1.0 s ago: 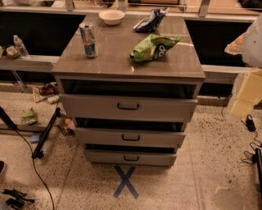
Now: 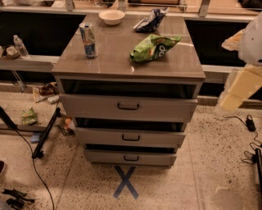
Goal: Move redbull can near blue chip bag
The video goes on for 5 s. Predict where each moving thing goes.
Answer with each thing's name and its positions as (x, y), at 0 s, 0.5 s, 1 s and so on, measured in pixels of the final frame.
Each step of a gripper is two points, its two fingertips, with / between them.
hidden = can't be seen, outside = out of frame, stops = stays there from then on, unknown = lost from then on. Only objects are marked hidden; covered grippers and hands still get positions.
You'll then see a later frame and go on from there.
robot gripper with yellow fingers: (220, 110)/(223, 45) (191, 96)/(213, 46) (157, 74)/(194, 40) (146, 73)/(185, 41) (136, 72)/(176, 41) (121, 70)/(163, 42) (99, 67)/(143, 43) (82, 63)/(126, 42) (70, 59)/(114, 37) (67, 54)/(110, 33) (64, 48)/(106, 28)

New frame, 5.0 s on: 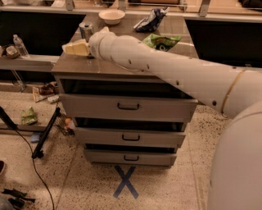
Red Bull can: (88, 40) (88, 40) (87, 39) (85, 36) (93, 30) (111, 24) (124, 24) (130, 22) (134, 22) stops
green chip bag: (154, 48) (154, 48) (154, 48) (154, 48) (154, 48) (154, 48) (156, 46) (157, 45) (159, 45) stops
robot gripper with yellow fingers: (64, 48)/(106, 28) (66, 44)/(101, 28) (69, 39)/(94, 27) (73, 34)/(87, 25) (84, 27)/(95, 19) (103, 21)/(113, 15) (117, 20)/(128, 15) (123, 19)/(135, 16) (127, 18)/(139, 16) (126, 19)/(146, 15) (124, 16)/(158, 8)

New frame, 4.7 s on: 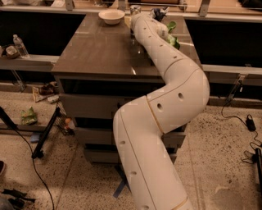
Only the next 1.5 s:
robot gripper with yellow fingers: (125, 19)/(151, 14) (124, 14)/(161, 6) (128, 7)/(167, 1) (133, 2)/(169, 0)

